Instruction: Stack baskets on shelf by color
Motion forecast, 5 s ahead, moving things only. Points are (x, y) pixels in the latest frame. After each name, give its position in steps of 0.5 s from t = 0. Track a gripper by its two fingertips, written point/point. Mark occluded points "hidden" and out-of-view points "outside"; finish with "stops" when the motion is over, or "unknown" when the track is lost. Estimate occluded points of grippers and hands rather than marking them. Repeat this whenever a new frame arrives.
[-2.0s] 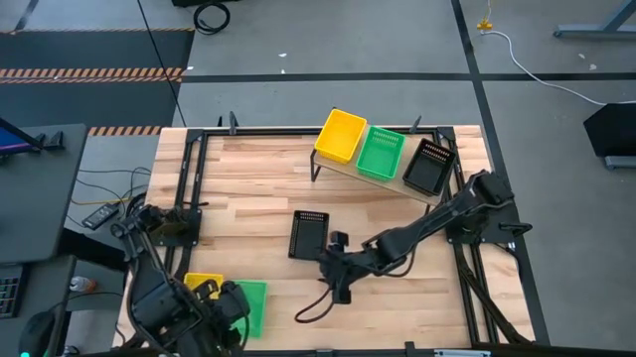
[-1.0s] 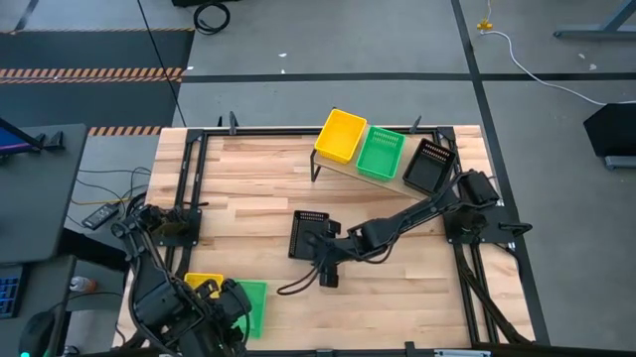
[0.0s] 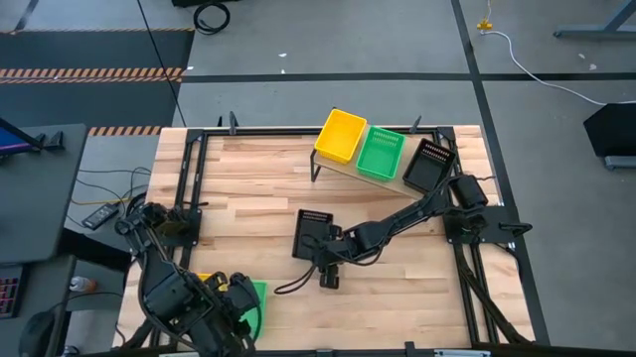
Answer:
black plastic basket: (313, 235) (315, 244) (329, 234) (367, 205) (404, 176) (434, 155) (434, 164) (433, 161) (434, 165) stops
robot's left gripper: (243, 316)/(249, 330) (253, 305)/(258, 319) (268, 286)/(273, 300) (287, 272)/(291, 286) (299, 253)/(304, 268) (305, 237)/(309, 252) (329, 216)/(333, 231) (323, 213)/(327, 228) (326, 214)/(330, 229) (326, 212)/(330, 227) (349, 205)/(355, 220)
robot's right gripper: (315, 265)/(316, 255) (324, 269)/(324, 268) (337, 257)/(337, 256) (372, 240)/(372, 240) (400, 208)/(400, 207) (435, 175)/(435, 175) (426, 188)/(426, 188) (429, 182)/(430, 181) (432, 187)/(432, 186) (430, 189)/(434, 182) (427, 196)/(431, 190)

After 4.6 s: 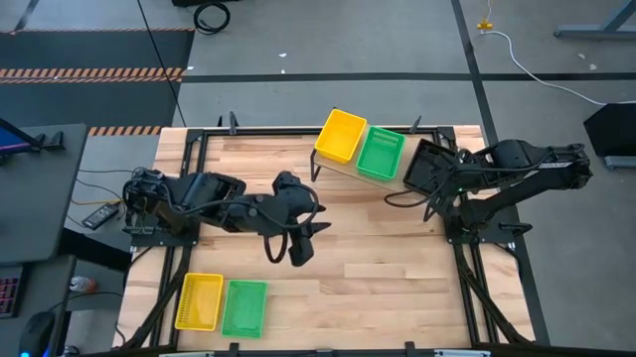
robot's left gripper: (326, 209)/(331, 223) (353, 212)/(358, 228) (299, 271)/(301, 286) (280, 298)/(283, 314) (262, 319)/(261, 336) (251, 335)/(248, 353) (261, 355)/outside (278, 334)/(280, 350) (261, 324)/(264, 341) (286, 326)/(288, 343) (263, 317)/(264, 334)
robot's right gripper: (430, 190)/(435, 183) (421, 198)/(425, 191) (410, 221)/(410, 213) (412, 250)/(408, 240) (404, 262)/(401, 253) (396, 267)/(394, 259) (404, 280)/(400, 271) (423, 270)/(417, 261) (428, 260)/(422, 250) (420, 248)/(416, 239) (415, 243)/(412, 235)

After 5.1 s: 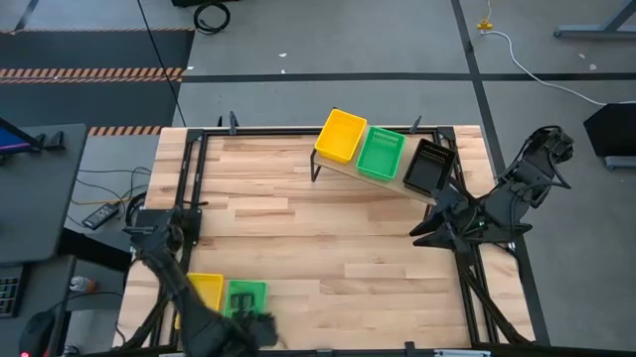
green plastic basket: (244, 308) (244, 308) (244, 308) (255, 300) (268, 291) (316, 264) (338, 250) stops
robot's left gripper: (255, 327)/(255, 343) (222, 346)/outside (243, 335)/(251, 351) (241, 330)/(246, 348) (275, 316)/(276, 320) (326, 292)/(326, 293) (348, 265)/(348, 271) (324, 253)/(325, 267) (295, 223)/(296, 237) (288, 236)/(290, 250) (287, 246)/(292, 258)
robot's right gripper: (414, 243)/(411, 235) (413, 245)/(410, 237) (418, 253)/(414, 244) (420, 255)/(416, 246) (421, 255)/(417, 246) (423, 247)/(421, 239) (416, 251)/(415, 242) (393, 269)/(392, 257) (344, 284)/(348, 262) (330, 281)/(335, 264) (334, 280)/(336, 272)

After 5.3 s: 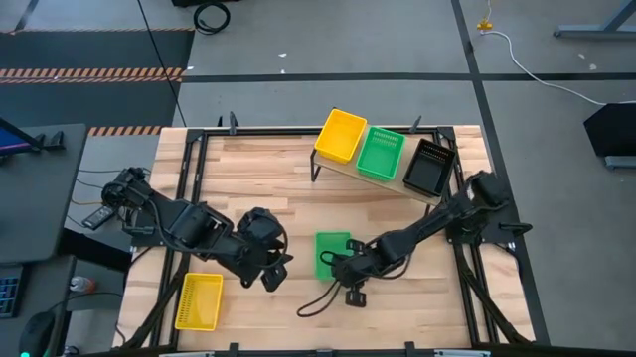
green plastic basket: (333, 256) (348, 241) (375, 171) (385, 147) (383, 148) (381, 150) stops
yellow plastic basket: (200, 301) (200, 301) (200, 301) (200, 301) (200, 301) (200, 301) (200, 301) (200, 301) (202, 300) (203, 299) (212, 296)
robot's left gripper: (287, 247)/(293, 258) (281, 249)/(288, 260) (286, 246)/(293, 258) (279, 254)/(285, 265) (238, 266)/(245, 279) (207, 297)/(215, 308) (171, 330)/(176, 344) (169, 349)/outside (203, 326)/(202, 345) (206, 316)/(205, 331) (223, 313)/(223, 321)
robot's right gripper: (340, 282)/(340, 281) (361, 265)/(361, 264) (389, 187)/(389, 187) (388, 174)/(388, 173) (387, 172)/(387, 171) (381, 172)/(382, 171) (381, 176)/(384, 166) (384, 190)/(387, 180) (389, 212)/(391, 202) (394, 228)/(395, 218) (399, 238)/(401, 229)

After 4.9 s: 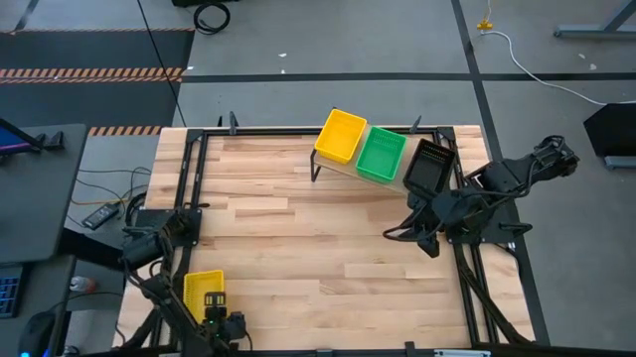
yellow plastic basket: (205, 297) (239, 288) (272, 271) (302, 227) (326, 160) (331, 121) (332, 123) (333, 124) (335, 127) (338, 132) (340, 135)
robot's left gripper: (218, 313)/(218, 322) (253, 313)/(254, 313) (284, 301)/(284, 302) (313, 264)/(313, 265) (334, 196)/(334, 197) (341, 152)/(341, 152) (348, 148)/(348, 149) (349, 147)/(348, 150) (348, 142)/(346, 150) (350, 147)/(348, 152) (345, 143)/(345, 149)
robot's right gripper: (399, 237)/(400, 228) (400, 239)/(402, 232) (400, 245)/(403, 237) (405, 252)/(408, 244) (411, 245)/(414, 236) (407, 232)/(410, 222) (404, 224)/(408, 215) (404, 224)/(408, 215) (404, 224)/(408, 215) (404, 224)/(408, 215) (404, 213)/(408, 205)

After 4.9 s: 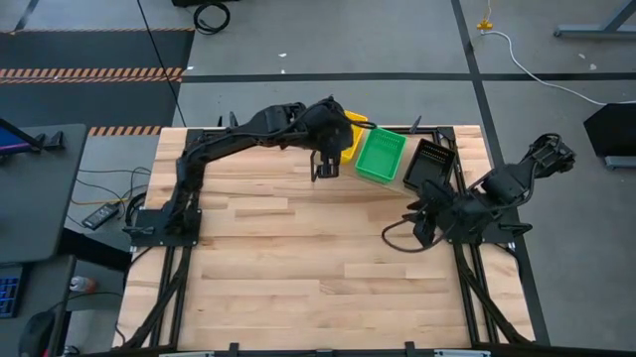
robot's left gripper: (345, 143)/(346, 148) (334, 142)/(335, 145) (331, 143)/(332, 146) (328, 134)/(329, 137) (326, 138)/(327, 140) (326, 142)/(327, 143) (315, 131)/(315, 132) (308, 131)/(308, 131) (272, 151)/(272, 151) (259, 172)/(259, 172) (245, 179)/(245, 179)
robot's right gripper: (402, 218)/(407, 209) (421, 194)/(426, 186) (418, 190)/(423, 180) (387, 187)/(392, 176) (379, 177)/(386, 166) (375, 171)/(382, 161) (376, 169)/(380, 162) (418, 161)/(418, 161) (458, 151)/(458, 151) (463, 161)/(463, 161) (464, 169)/(464, 169)

